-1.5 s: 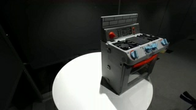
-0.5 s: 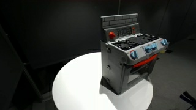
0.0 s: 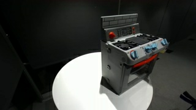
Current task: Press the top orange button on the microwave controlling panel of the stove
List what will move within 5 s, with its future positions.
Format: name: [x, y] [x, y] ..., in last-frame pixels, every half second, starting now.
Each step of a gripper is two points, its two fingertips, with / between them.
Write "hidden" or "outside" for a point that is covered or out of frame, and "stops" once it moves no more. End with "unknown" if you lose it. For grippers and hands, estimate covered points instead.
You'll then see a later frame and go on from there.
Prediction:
black robot gripper: outside outside outside [175, 36]/[177, 37] [164, 35]/[165, 36] [156, 32]/[157, 33] [151, 30]/[152, 31] [147, 31]/[148, 31] [146, 31]/[147, 32] [144, 31]/[145, 32] [144, 32]/[145, 33]

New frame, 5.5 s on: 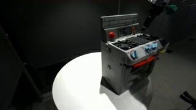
black robot gripper: [142, 31]/[143, 31] [141, 30]/[142, 30] [139, 29]/[140, 30] [137, 29]/[139, 30] [137, 29]/[138, 30] [136, 29]/[137, 29] [135, 29]/[136, 29] [134, 29]/[135, 29] [134, 29]/[135, 29] [135, 28]/[136, 28] [137, 26]/[138, 27]

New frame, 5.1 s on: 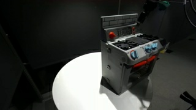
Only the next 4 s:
black robot gripper: [137, 26]/[138, 26] [140, 27]/[142, 28] [144, 29]/[147, 28] [148, 30]/[152, 29] [152, 30]/[158, 29] [158, 28]/[164, 27] [163, 27]/[171, 25] stops

